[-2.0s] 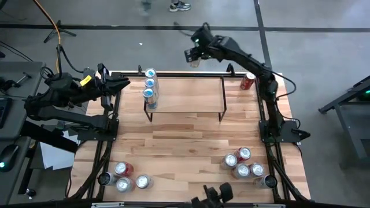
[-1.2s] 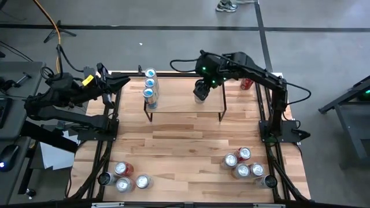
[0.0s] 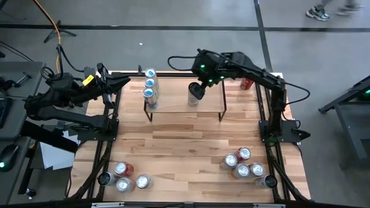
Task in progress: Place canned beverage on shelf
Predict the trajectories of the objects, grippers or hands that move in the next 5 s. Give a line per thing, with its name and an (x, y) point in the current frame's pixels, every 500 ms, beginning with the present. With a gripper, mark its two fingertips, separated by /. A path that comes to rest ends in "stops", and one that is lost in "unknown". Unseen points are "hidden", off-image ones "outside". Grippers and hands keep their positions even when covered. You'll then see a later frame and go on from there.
white can with black lid: (194, 94) (194, 94) (194, 94) (193, 94) (188, 93) (181, 91) (178, 91) (175, 92) (172, 93) (167, 93) (165, 94)
robot's right gripper: (192, 89)/(199, 80) (216, 94)/(220, 86) (207, 100)/(207, 100) (200, 98)/(200, 98) (195, 93)/(195, 93) (187, 89)/(187, 89) (178, 86)/(178, 86) (183, 92)/(183, 92) (178, 94)/(178, 94) (173, 97)/(173, 97) (174, 99)/(174, 99)

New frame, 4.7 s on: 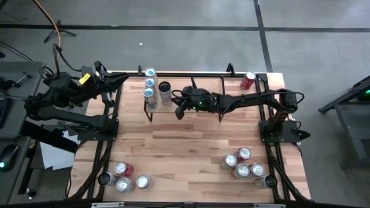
robot's left gripper: (128, 74)/(128, 74) (127, 73)/(127, 73) (127, 72)/(127, 72) (127, 72)/(127, 72) (127, 73)/(127, 73) (138, 90)/(138, 90) (145, 91)/(145, 91) (147, 92)/(147, 92) (158, 93)/(158, 102) (131, 139)/(129, 150) (105, 165)/(106, 179)
robot's right gripper: (172, 99)/(172, 99) (175, 94)/(175, 94) (173, 92)/(173, 92) (170, 96)/(170, 96) (178, 96)/(178, 96) (206, 96)/(206, 96) (223, 101)/(223, 101) (225, 102)/(225, 102) (224, 98)/(224, 98) stops

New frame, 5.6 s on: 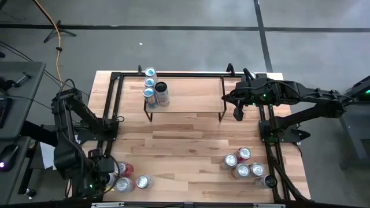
white can with black lid: (109, 179) (109, 179) (109, 179) (116, 168) (131, 154) (163, 140) (174, 135) (183, 130) (191, 130) (198, 121) (195, 101)
robot's left gripper: (104, 169)/(104, 183) (105, 173)/(105, 186) (106, 174)/(106, 186) (95, 171)/(95, 178) (121, 144)/(121, 149) (154, 132)/(155, 137) (168, 126)/(169, 132) (173, 123)/(174, 129) (171, 119)/(171, 131) (155, 103)/(157, 115) (156, 100)/(157, 111)
robot's right gripper: (222, 98)/(222, 98) (223, 98)/(223, 98) (223, 98)/(223, 98) (223, 98)/(223, 98) (214, 102)/(214, 101) (191, 124)/(190, 111) (180, 138)/(180, 124) (179, 139)/(178, 128) (186, 139)/(185, 129) (200, 132)/(201, 124) (188, 97)/(193, 91)

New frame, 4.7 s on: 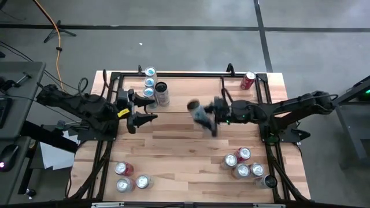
white can with black lid: (200, 116) (192, 95) (189, 94) (192, 97) (195, 99) (199, 98) (202, 97) (202, 97) (202, 97) (202, 97) (198, 95)
robot's left gripper: (155, 101)/(156, 112) (155, 99)/(156, 110) (155, 99)/(156, 110) (155, 99)/(156, 110) (155, 98)/(156, 109) (152, 93)/(154, 105) (147, 88)/(150, 101) (140, 80)/(145, 94) (151, 88)/(151, 97) (150, 87)/(150, 87) (142, 85)/(142, 85)
robot's right gripper: (193, 113)/(195, 106) (186, 94)/(192, 89) (183, 94)/(190, 88) (182, 97)/(190, 90) (188, 98)/(195, 91) (196, 95)/(204, 87) (200, 94)/(207, 86) (210, 86)/(217, 79) (216, 111)/(218, 108) (209, 106)/(209, 106) (204, 101)/(204, 101)

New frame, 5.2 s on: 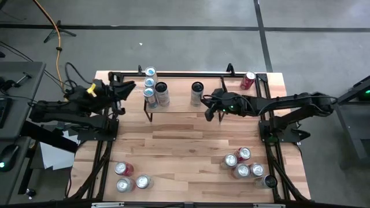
white can with black lid: (197, 94) (189, 89) (182, 84) (181, 83) (178, 82) (173, 83) (169, 85) (168, 86) (167, 85) (165, 84) (164, 84)
robot's right gripper: (201, 99)/(201, 99) (194, 91)/(194, 91) (186, 91)/(186, 91) (188, 84)/(188, 84) (183, 78)/(183, 78) (179, 78)/(179, 78) (174, 70)/(174, 70) (177, 84)/(177, 84) (175, 85)/(175, 85) (172, 83)/(172, 83) (173, 81)/(173, 81)

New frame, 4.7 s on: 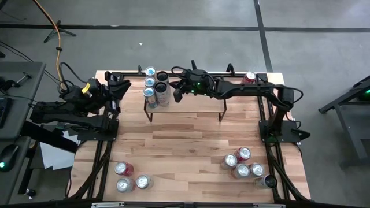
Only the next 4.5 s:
robot's left gripper: (131, 82)/(131, 82) (134, 82)/(134, 82) (143, 87)/(143, 87) (143, 88)/(143, 88) (146, 98)/(146, 98) (145, 100)/(145, 100) (146, 100)/(146, 100) (146, 95)/(146, 96) stops
robot's right gripper: (170, 84)/(170, 84) (185, 81)/(185, 81) (215, 95)/(215, 95) (218, 95)/(218, 95) (218, 93)/(218, 93) (218, 93)/(218, 93) (218, 93)/(218, 93) (217, 97)/(218, 90) (219, 104)/(220, 95) (245, 147)/(252, 137)

